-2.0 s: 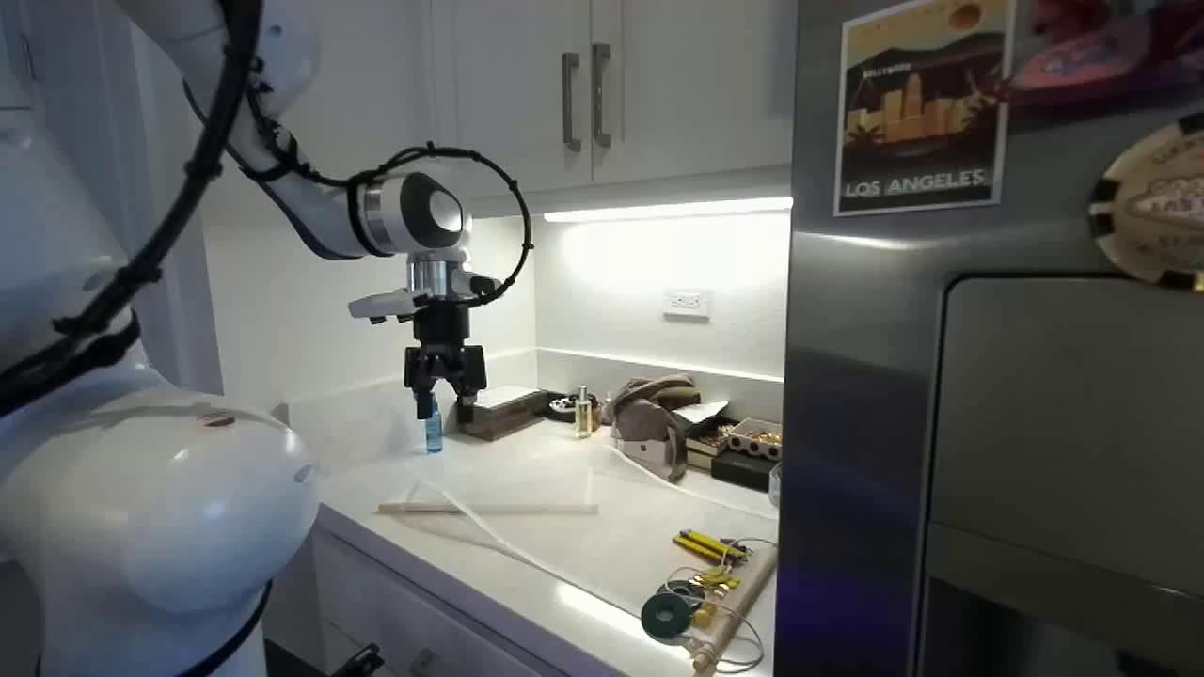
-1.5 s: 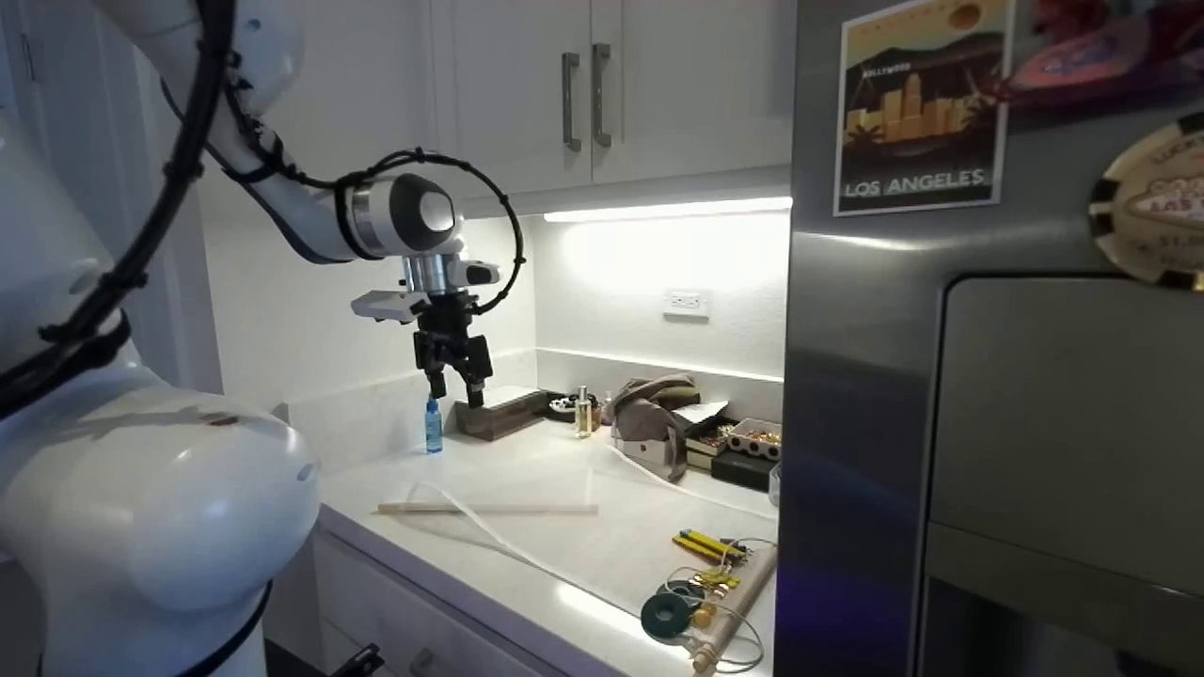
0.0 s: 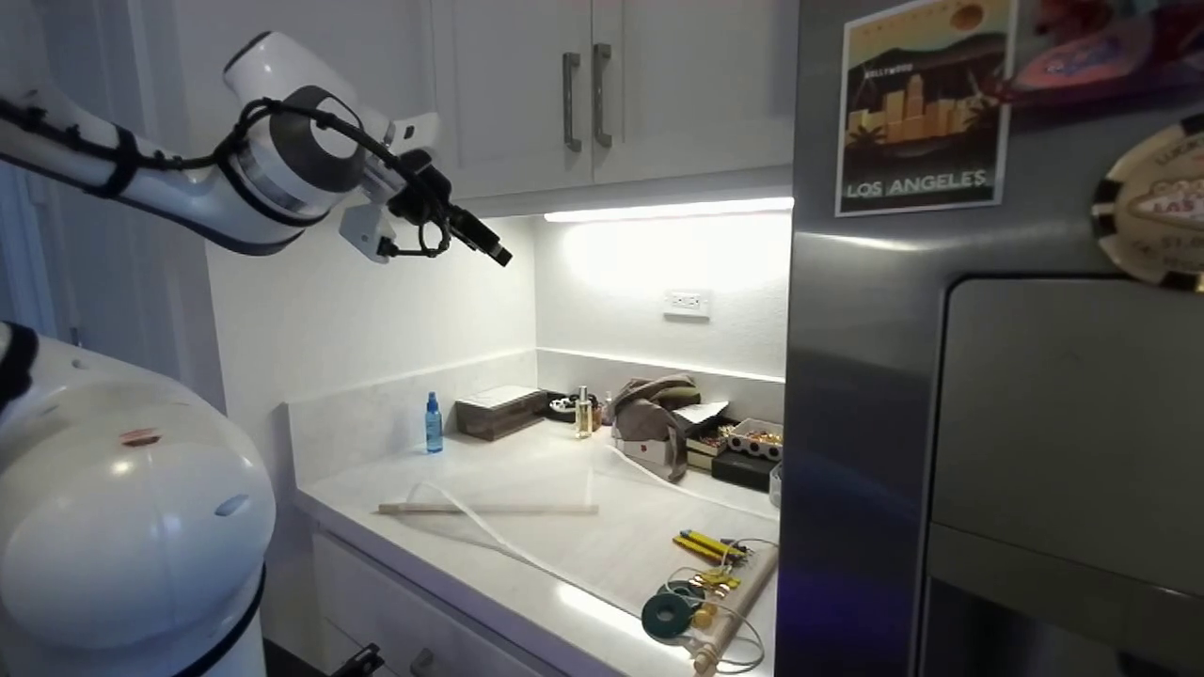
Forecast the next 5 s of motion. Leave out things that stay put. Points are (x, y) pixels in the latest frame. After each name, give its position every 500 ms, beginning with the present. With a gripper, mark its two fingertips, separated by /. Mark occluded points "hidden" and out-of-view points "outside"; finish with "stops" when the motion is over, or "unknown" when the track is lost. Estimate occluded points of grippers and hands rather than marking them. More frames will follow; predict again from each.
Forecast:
gripper: (509, 259)/(480, 245) (528, 241)/(503, 227) (610, 160)/(587, 147) (628, 82)/(606, 69) outside outside outside outside outside outside outside

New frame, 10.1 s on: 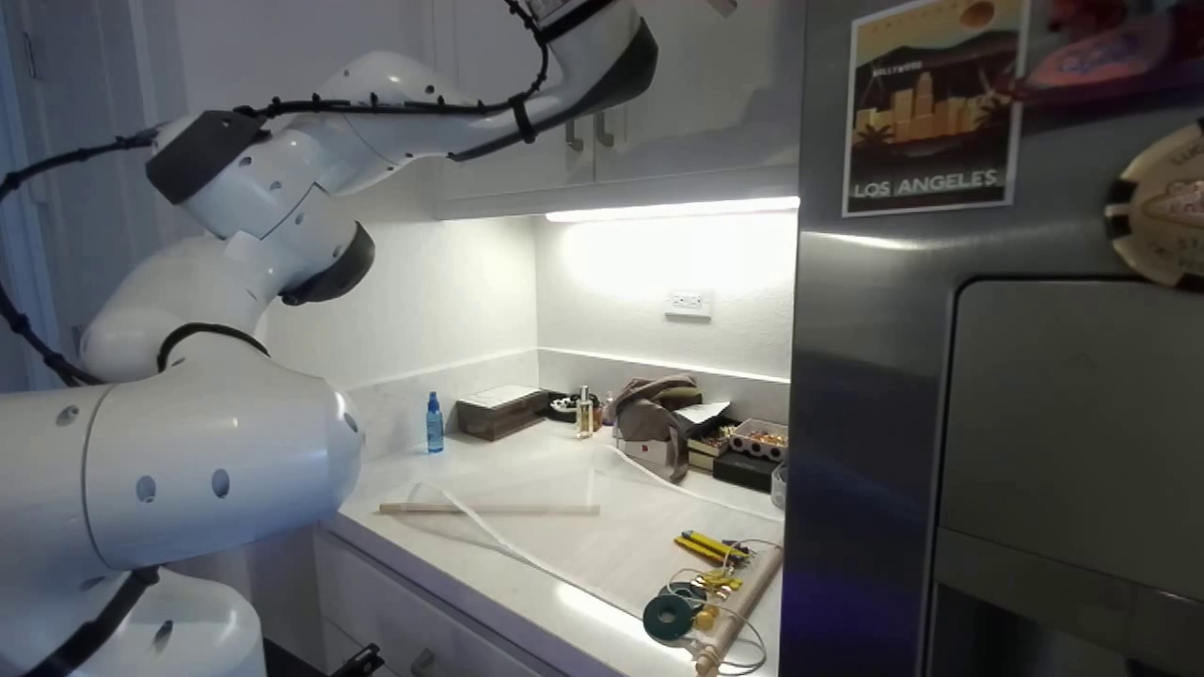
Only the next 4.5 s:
gripper: outside outside outside outside outside outside outside outside outside outside/(716, 20)

